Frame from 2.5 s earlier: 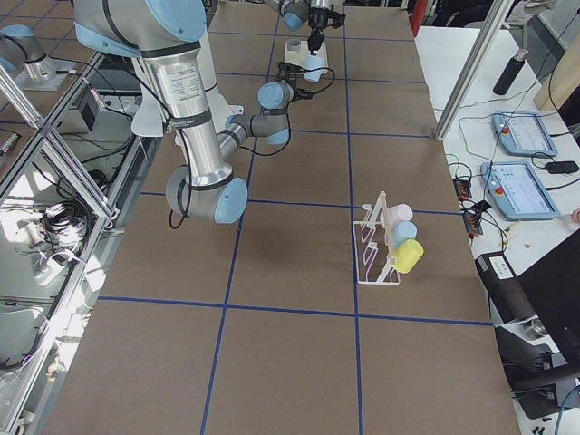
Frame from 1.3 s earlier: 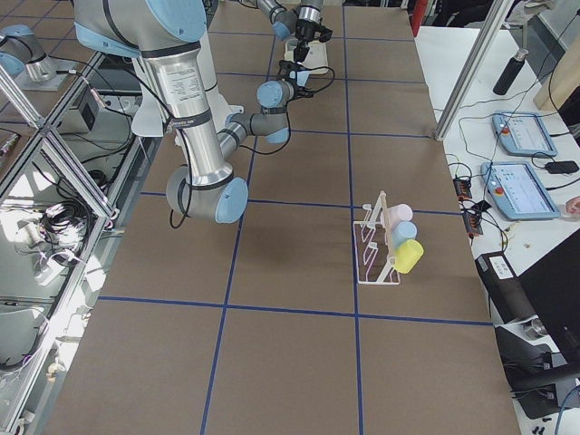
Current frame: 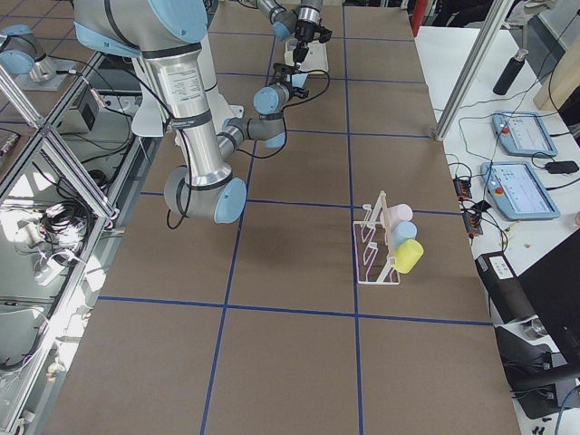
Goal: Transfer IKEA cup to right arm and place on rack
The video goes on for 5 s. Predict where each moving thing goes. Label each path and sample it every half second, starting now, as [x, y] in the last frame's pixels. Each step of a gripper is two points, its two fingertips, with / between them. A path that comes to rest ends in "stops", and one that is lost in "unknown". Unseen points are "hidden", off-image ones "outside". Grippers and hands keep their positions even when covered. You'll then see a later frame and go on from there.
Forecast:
light blue cup: [298, 77] [298, 77] [301, 80] [311, 91] [322, 102] [334, 116] [350, 135] [365, 154] [370, 176] [375, 198] [373, 204]
robot's left gripper: [296, 73]/[296, 73] [296, 73]/[296, 73] [295, 73]/[296, 72] [300, 65]/[306, 63] [313, 59]/[318, 58] [326, 44]/[326, 48] [328, 33]/[327, 39] stops
robot's right gripper: [284, 84]/[304, 89] [285, 83]/[303, 88] [287, 83]/[302, 87] [291, 88]/[306, 91] [311, 106]/[326, 109] [327, 124]/[342, 122] [343, 146]/[360, 136] [365, 165]/[378, 150] [369, 193]/[382, 178] [376, 207]/[389, 192] [374, 213]/[386, 198]

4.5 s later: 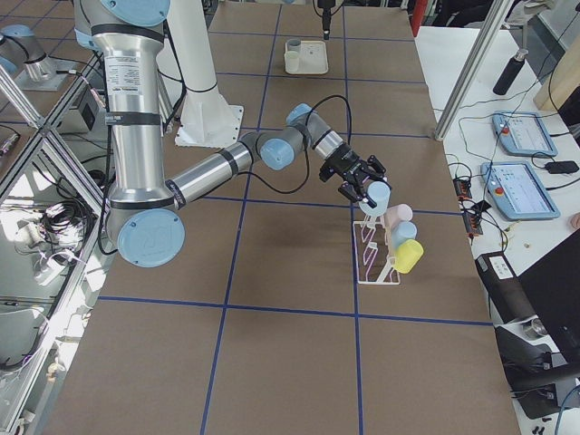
light blue cup: [375, 198] [373, 204] [371, 209] [371, 213] [372, 216] [372, 219] [370, 226] [368, 234] stops
robot's left gripper: [328, 33]/[327, 39] [328, 33]/[327, 39] [328, 33]/[327, 39] [328, 33]/[326, 39] [328, 33]/[327, 39] [328, 34]/[326, 39] [328, 34]/[326, 39] [328, 33]/[326, 39] [327, 28]/[323, 35] [325, 22]/[320, 30] [316, 21]/[311, 29]
robot's right gripper: [376, 207]/[389, 192] [374, 213]/[386, 199] [372, 217]/[384, 203] [372, 222]/[385, 208] [373, 224]/[385, 211] [374, 227]/[386, 214] [372, 228]/[385, 214] [372, 225]/[386, 209] [372, 201]/[387, 183] [351, 179]/[371, 167] [339, 153]/[358, 153]

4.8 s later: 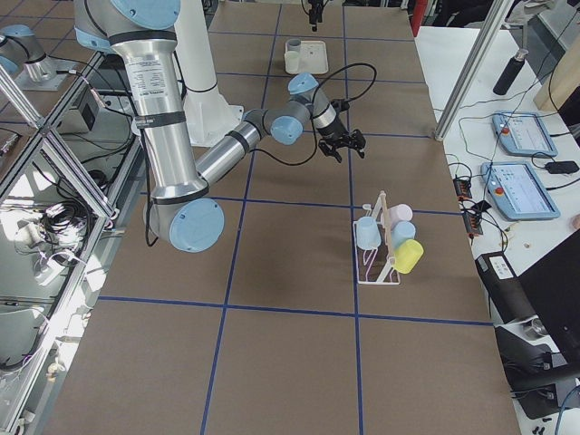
grey cup: [293, 50] [293, 50] [293, 50] [293, 50] [293, 50] [294, 48] [295, 45] [301, 37] [310, 26] [317, 21] [319, 36]
robot's left gripper: [320, 21]/[315, 30] [312, 23]/[307, 31] [306, 32]/[300, 39] [301, 34]/[296, 40] [294, 40]/[293, 42] [293, 42]/[292, 43] [294, 40]/[294, 40] [302, 24]/[302, 25] [314, 9]/[314, 10] [314, 8]/[314, 8] [314, 16]/[314, 16]
robot's right gripper: [342, 163]/[363, 158] [337, 143]/[354, 148] [330, 137]/[347, 146] [328, 138]/[346, 147] [328, 139]/[345, 148] [328, 140]/[345, 148] [327, 139]/[344, 148] [325, 136]/[343, 144] [323, 134]/[340, 142] [314, 121]/[332, 130] [301, 106]/[320, 114]

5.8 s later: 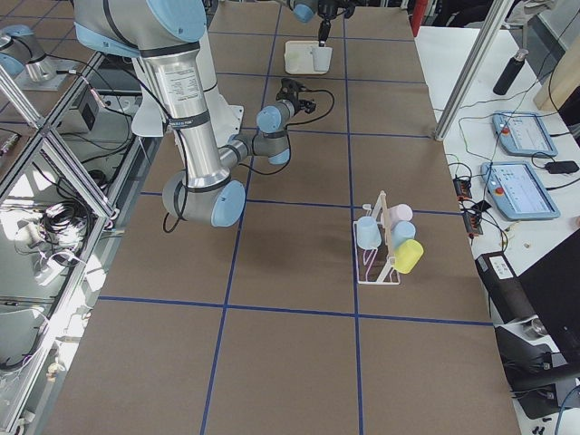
grey cup: [322, 59] [314, 68] [305, 78] [302, 84] [302, 86] [302, 86] [306, 91] [309, 95] [320, 105] [334, 118] [347, 130]
robot's left gripper: [320, 52]/[320, 52] [306, 65]/[306, 65] [302, 74]/[302, 73] [302, 79]/[302, 79] [301, 81]/[301, 81] [300, 81]/[300, 81] [301, 80]/[301, 80] [311, 71]/[312, 68] [325, 65]/[328, 63] [338, 49]/[338, 52] [338, 15]/[334, 23]
robot's right gripper: [294, 93]/[312, 100] [292, 93]/[312, 100] [292, 92]/[312, 98] [292, 91]/[312, 98] [293, 91]/[312, 97] [295, 91]/[310, 96] [295, 92]/[309, 96] [299, 98]/[313, 102] [317, 121]/[331, 123] [327, 131]/[342, 128] [342, 141]/[359, 133]

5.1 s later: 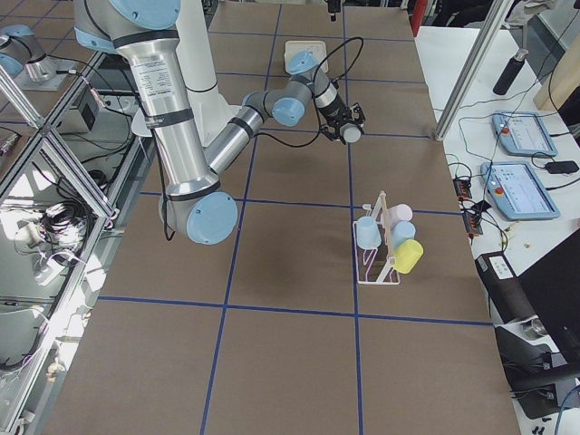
grey cup: [350, 132] [358, 141] [363, 153] [362, 167] [364, 174] [368, 184] [373, 193] [371, 196] [369, 198] [368, 200] [367, 203]
robot's right gripper: [347, 143]/[363, 133] [364, 145]/[377, 131] [365, 159]/[377, 145] [363, 170]/[375, 158] [366, 178]/[377, 164] [375, 192]/[386, 178] [374, 198]/[384, 183] [370, 197]/[380, 182] [368, 201]/[379, 186] [368, 205]/[378, 190] [368, 208]/[378, 194]

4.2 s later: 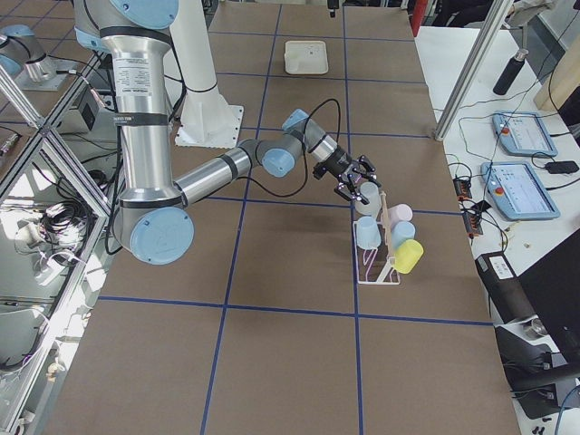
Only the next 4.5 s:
grey cup: [368, 198] [367, 201] [367, 203] [367, 204] [367, 205] [365, 208] [362, 211] stops
robot's left gripper: [337, 8]/[333, 16] [337, 8]/[333, 16] [337, 8]/[333, 16] [337, 9]/[333, 17] [337, 9]/[333, 17] [337, 9]/[333, 17] [337, 8]/[333, 17] [334, 11]/[329, 20] [319, 25]/[315, 32] [303, 38]/[300, 46]
robot's right gripper: [368, 203]/[379, 188] [368, 206]/[378, 191] [368, 208]/[378, 194] [367, 210]/[378, 195] [368, 211]/[378, 196] [367, 210]/[379, 194] [364, 199]/[379, 181] [348, 177]/[369, 165] [336, 154]/[358, 155] [332, 147]/[352, 152]

